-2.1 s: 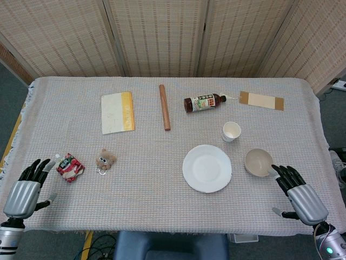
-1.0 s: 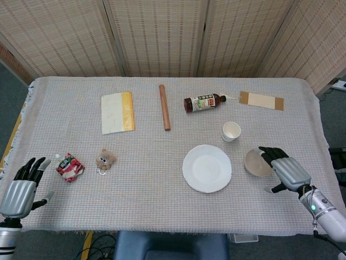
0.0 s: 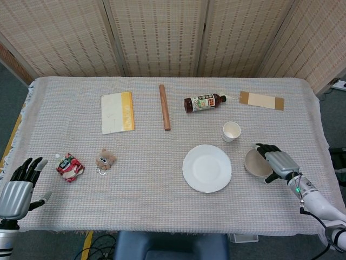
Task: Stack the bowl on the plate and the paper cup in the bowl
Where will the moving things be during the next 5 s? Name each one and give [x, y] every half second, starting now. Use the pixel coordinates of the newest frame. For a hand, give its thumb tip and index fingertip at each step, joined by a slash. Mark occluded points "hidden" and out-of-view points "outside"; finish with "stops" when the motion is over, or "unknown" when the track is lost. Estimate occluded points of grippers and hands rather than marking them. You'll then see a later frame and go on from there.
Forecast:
beige bowl: [258, 162] [258, 162] [258, 162] [254, 162] [232, 157] [207, 165] [204, 166] [206, 167] [207, 166] stops
left robot hand: [50, 193]/[47, 160] [49, 193]/[45, 160] [49, 193]/[45, 160] [50, 193]/[47, 161] [47, 192]/[42, 160] [41, 192]/[33, 159] [38, 192]/[30, 159] [37, 192]/[29, 159] [38, 192]/[29, 159] [38, 192]/[30, 159] [40, 193]/[33, 160]
right robot hand: [259, 180]/[252, 145] [256, 178]/[250, 144] [253, 177]/[248, 144] [250, 177]/[245, 142] [230, 171]/[222, 136] [205, 178]/[194, 145] [203, 179]/[191, 147] [204, 180]/[192, 148] [207, 180]/[193, 148] [211, 177]/[197, 144] [220, 163]/[209, 128]

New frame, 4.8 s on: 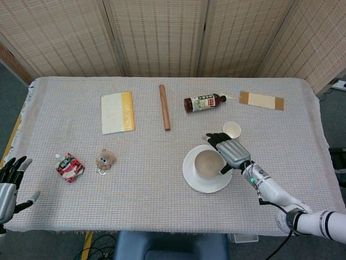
white paper cup: [231, 132] [231, 132] [231, 132] [231, 132] [231, 132] [230, 132] [221, 138] [217, 149] [216, 157] [211, 160] [208, 160]
right robot hand: [216, 173]/[203, 137] [227, 148]/[218, 114] [232, 144]/[224, 113] [234, 142]/[227, 113] [232, 140]/[227, 119] [231, 139]/[228, 121] [222, 146]/[217, 125] [219, 158]/[211, 137] [218, 166]/[210, 146] [214, 168]/[205, 149] [214, 168]/[202, 144]

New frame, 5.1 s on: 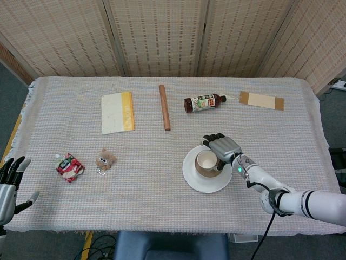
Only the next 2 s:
left robot hand: [38, 192]/[30, 159] [39, 192]/[31, 160] [42, 192]/[36, 160] [45, 193]/[41, 161] [50, 194]/[47, 161]
right robot hand: [214, 168]/[201, 143] [220, 164]/[205, 131] [250, 160]/[242, 121] [292, 171]/[296, 132] [295, 184]/[298, 146]

